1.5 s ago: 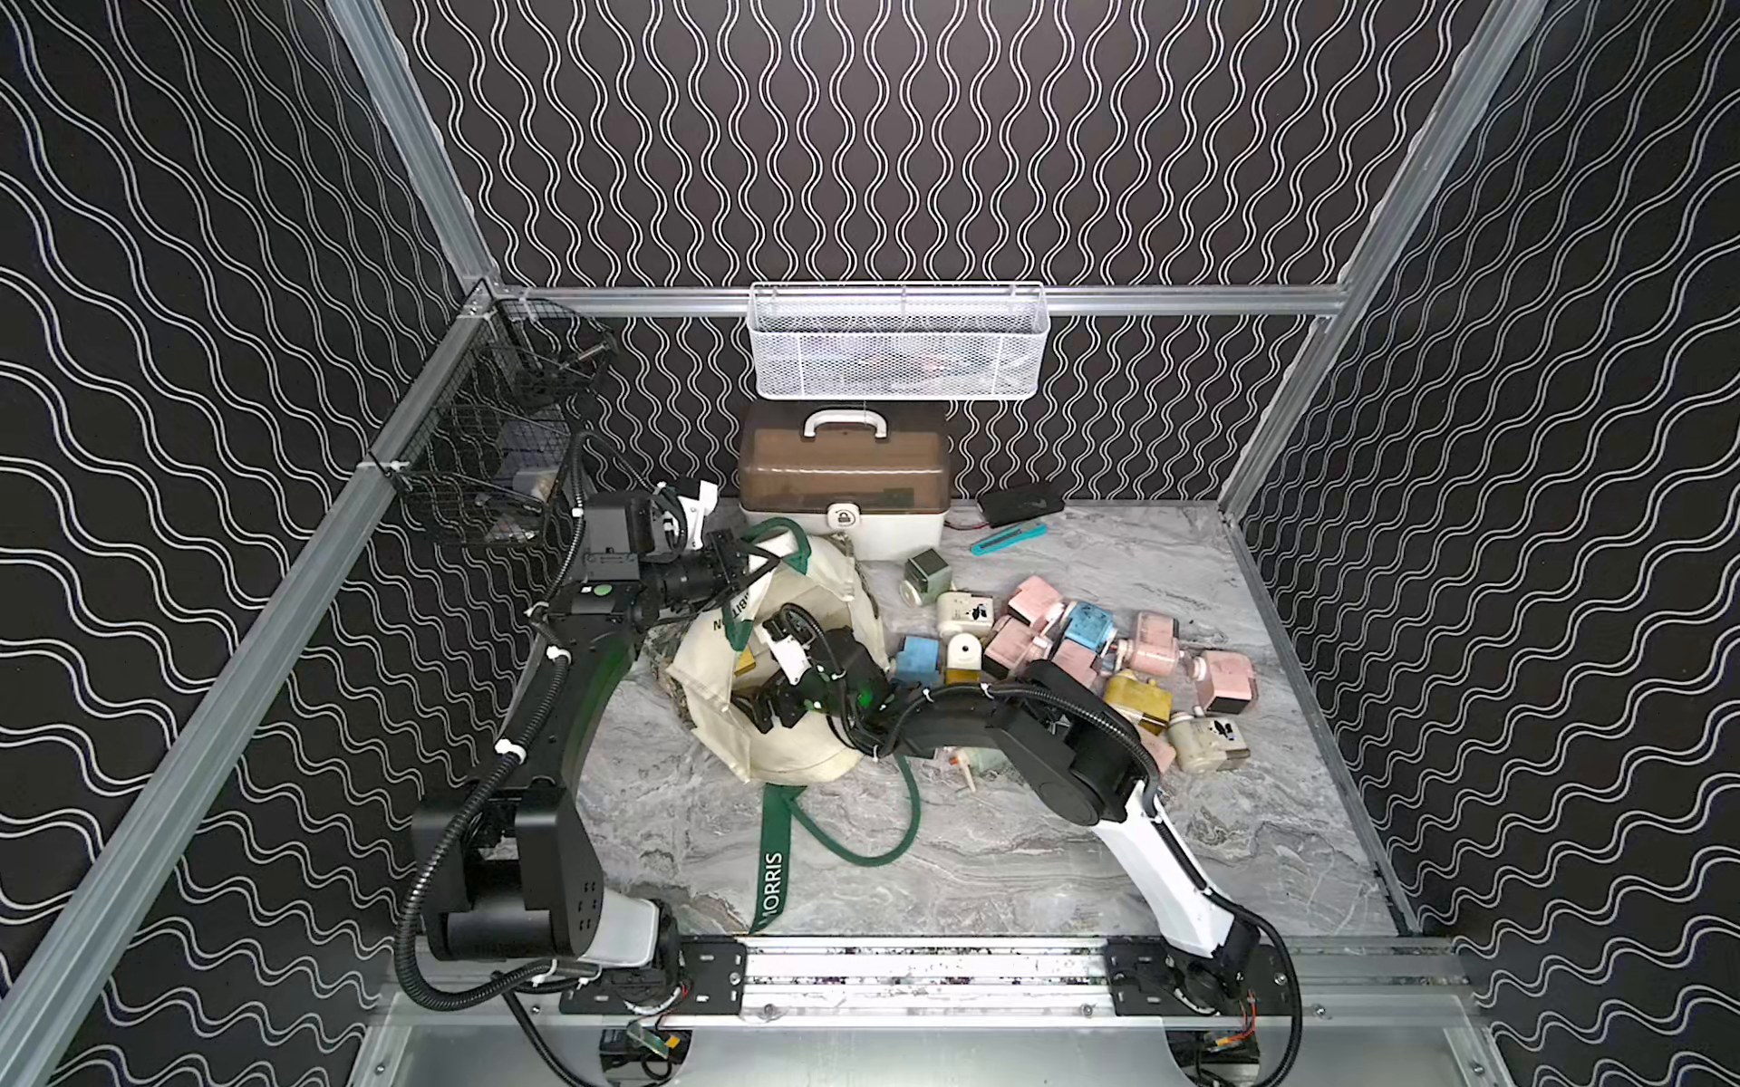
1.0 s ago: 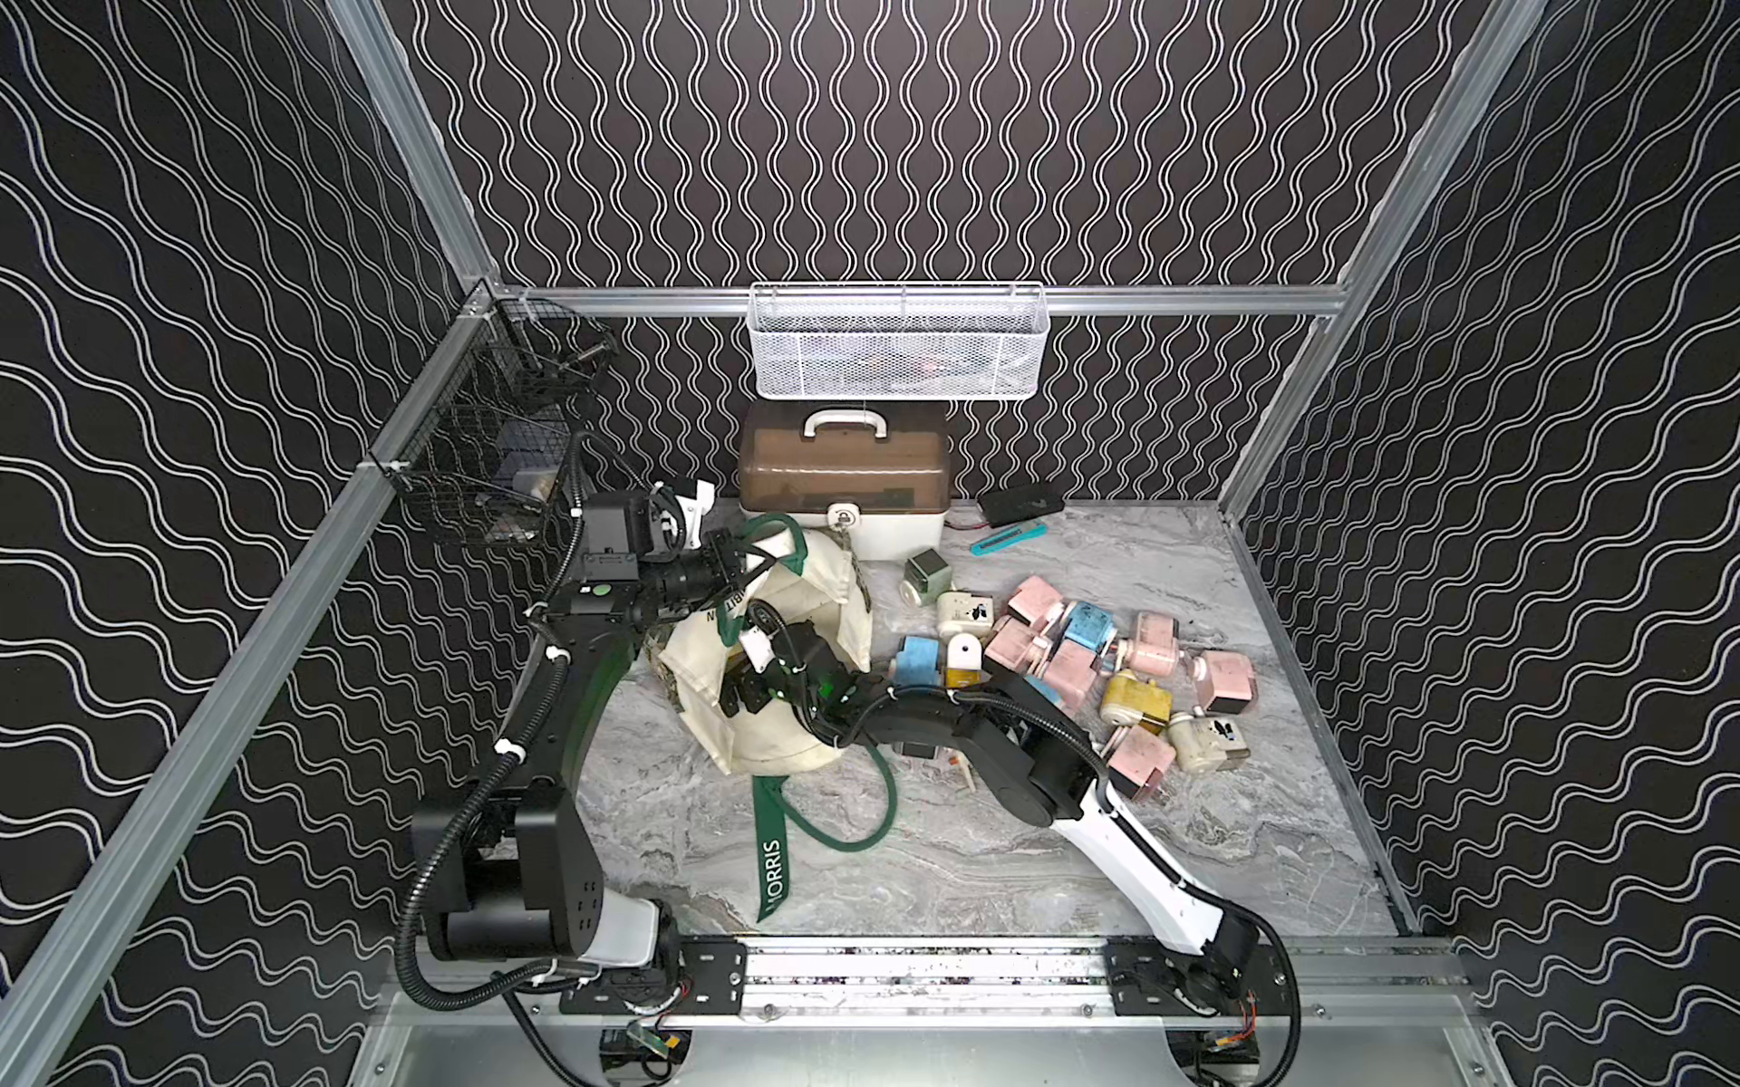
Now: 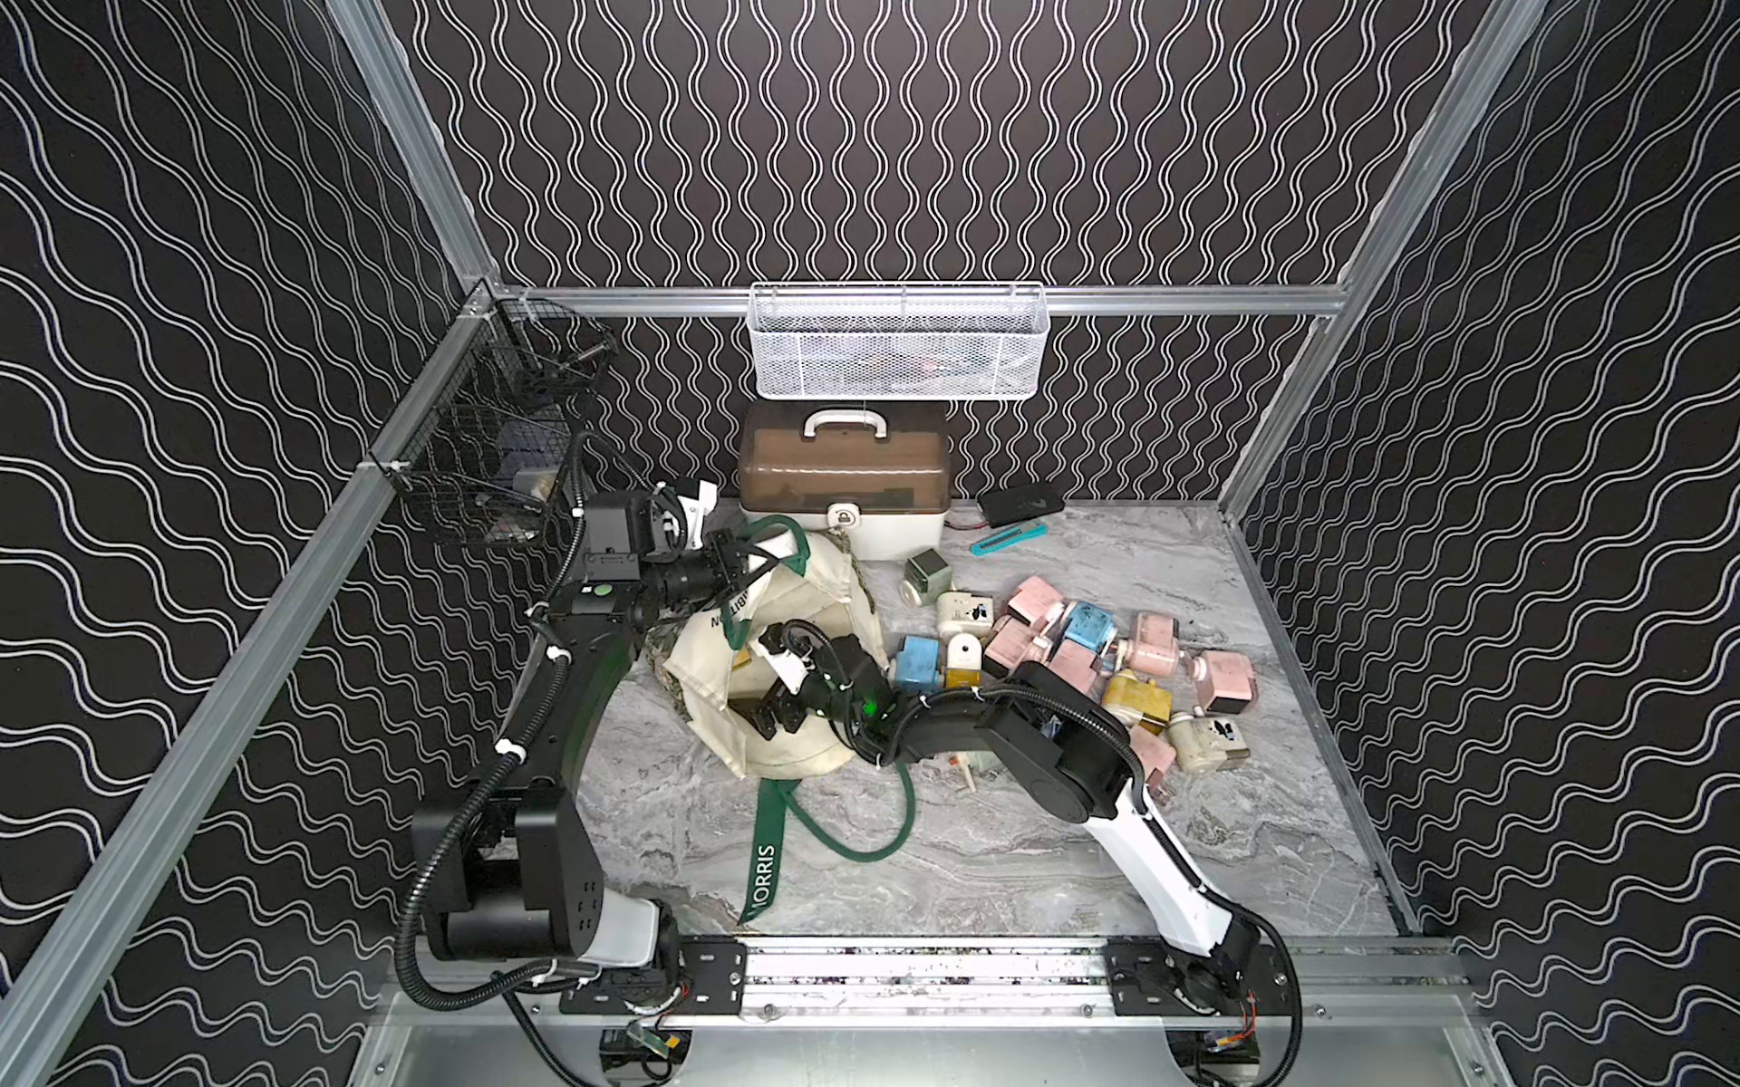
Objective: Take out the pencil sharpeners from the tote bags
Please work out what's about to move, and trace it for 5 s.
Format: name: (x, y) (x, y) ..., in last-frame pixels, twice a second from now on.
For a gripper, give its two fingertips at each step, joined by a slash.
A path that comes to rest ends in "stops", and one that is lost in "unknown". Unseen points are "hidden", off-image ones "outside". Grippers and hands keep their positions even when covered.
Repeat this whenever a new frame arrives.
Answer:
cream tote bag with green handles: (775, 660) (788, 648) (802, 636) (794, 646) (782, 671) (779, 670) (775, 666) (775, 667) (775, 664) (780, 677) (787, 677)
yellow pencil sharpener: (745, 655) (760, 649) (775, 643) (780, 657) (772, 676) (772, 671) (775, 671) (784, 681) (785, 684) (802, 685) (852, 705)
robot's right gripper: (728, 702)/(764, 652) (714, 674)/(756, 628) (742, 643)/(788, 604) (763, 662)/(800, 630) (758, 652)/(791, 623) (748, 682)/(790, 644) (758, 677)/(784, 652) (778, 699)/(808, 667) (768, 715)/(796, 681) (787, 717)/(809, 687) (843, 746)/(864, 710)

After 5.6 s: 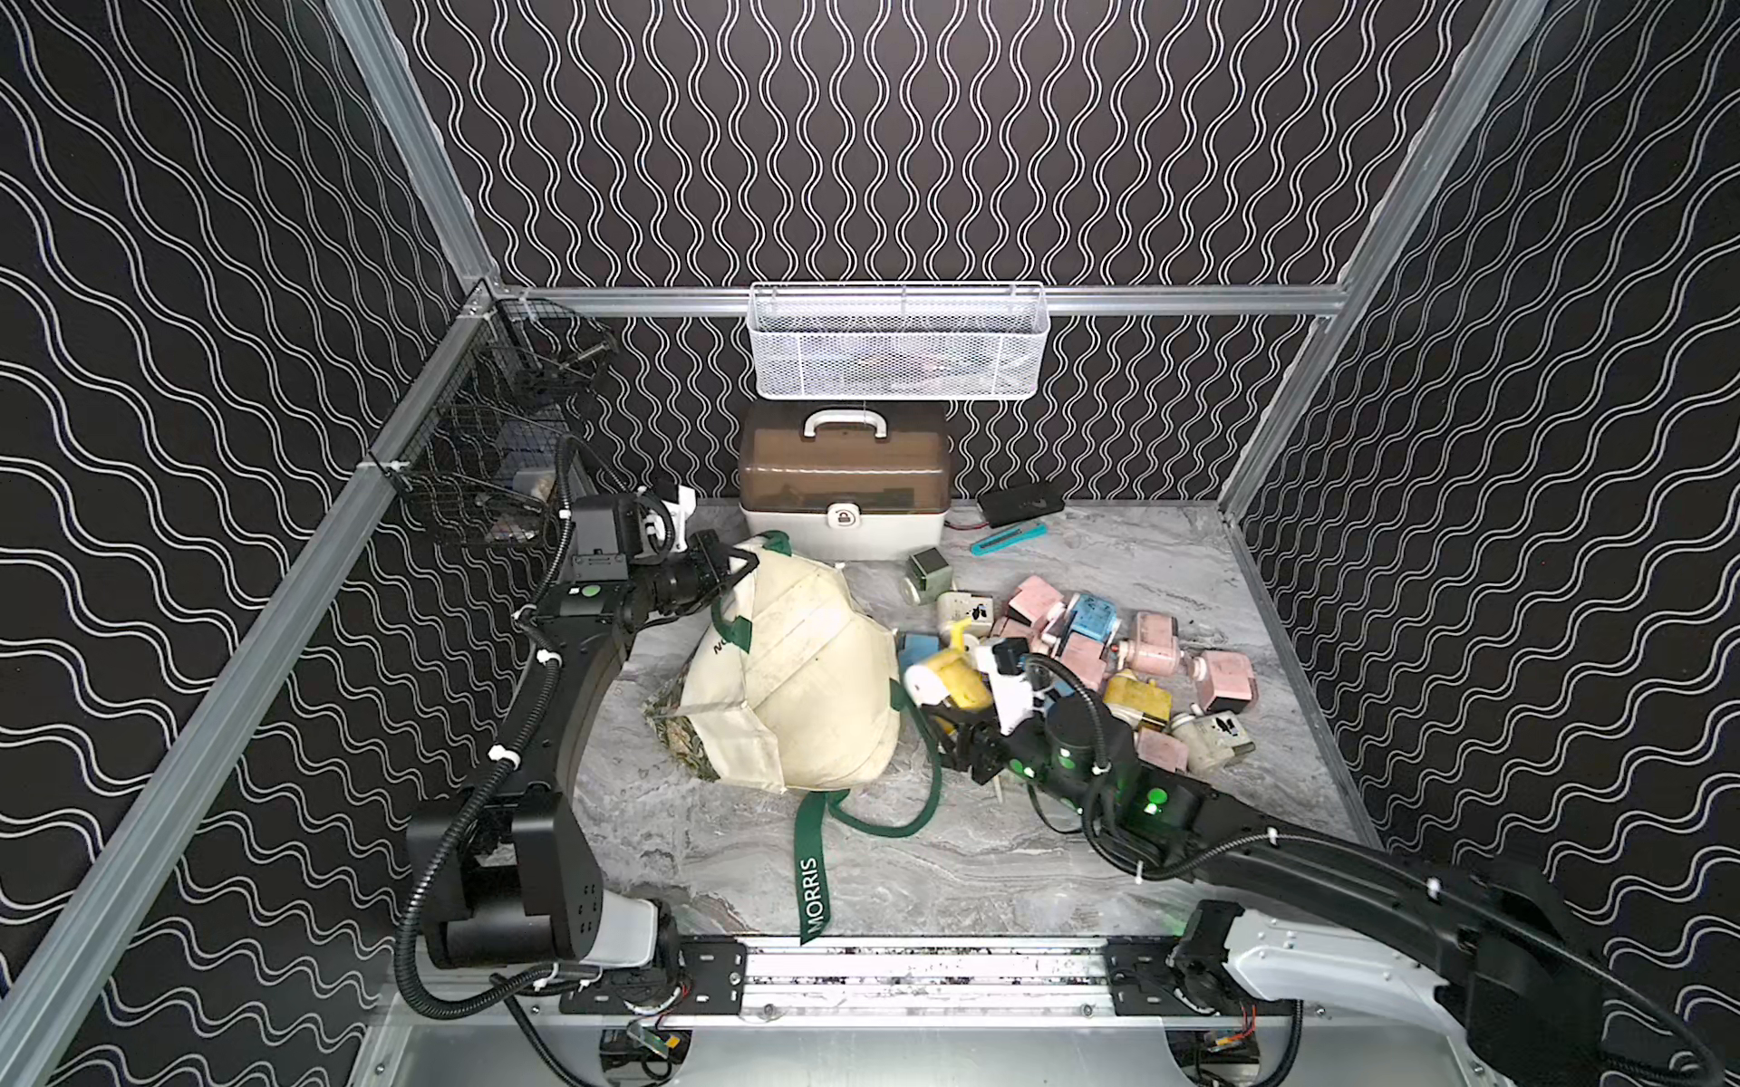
cream tote bag with green handles: (788, 674) (787, 674) (784, 673) (780, 671) (778, 671) (778, 671) (776, 671) (775, 671) (779, 662) (798, 623) (804, 613)
yellow pencil sharpener: (949, 679) hidden hidden (957, 734) hidden hidden hidden (976, 818) stops
robot's left gripper: (754, 559)/(755, 558) (754, 557)/(755, 557) (754, 557)/(754, 557) (747, 556)/(747, 556) (743, 556)/(744, 555) (743, 555)/(743, 555) (741, 555)/(742, 555) (741, 555)/(741, 555) (740, 556)/(741, 555) (691, 558)/(737, 528) (662, 557)/(716, 528)
robot's right gripper: (924, 707)/(959, 685) (1091, 683)/(1135, 697) (1091, 684)/(1133, 701) (939, 768)/(981, 757) (952, 826)/(994, 811) (943, 832)/(1008, 812) (900, 802)/(961, 781) (859, 752)/(902, 755) (842, 726)/(845, 726) (854, 639)/(856, 640) (847, 610)/(892, 618)

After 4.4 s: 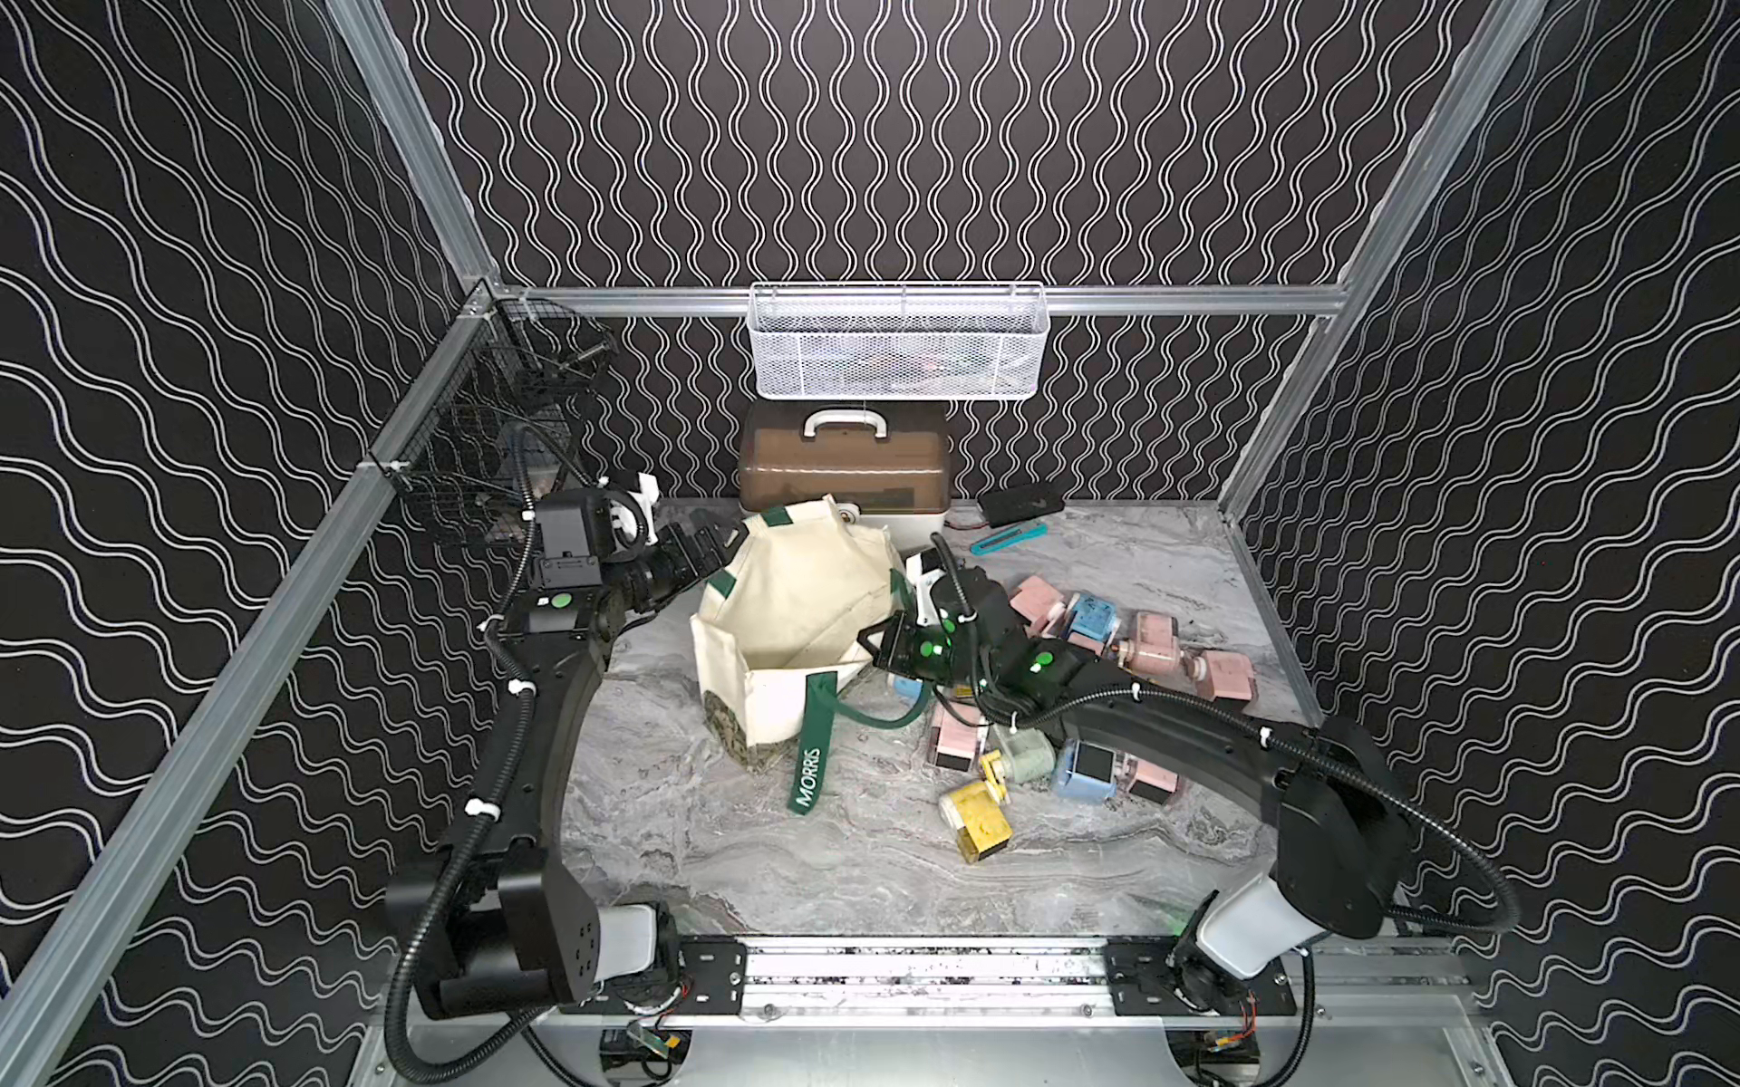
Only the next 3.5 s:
robot's left gripper: (700, 560)/(743, 529) (666, 556)/(718, 527) (660, 615)/(718, 594) (695, 668)/(763, 662) (690, 676)/(759, 677) (683, 677)/(748, 677) (685, 651)/(750, 652) (686, 654)/(750, 654)
robot's right gripper: (857, 637)/(859, 638) (837, 621)/(879, 632) (982, 629)/(1042, 625) (1107, 650)/(1185, 665) (1134, 678)/(1205, 700) (1125, 660)/(1194, 678) (1129, 643)/(1196, 662) (1127, 646)/(1194, 664)

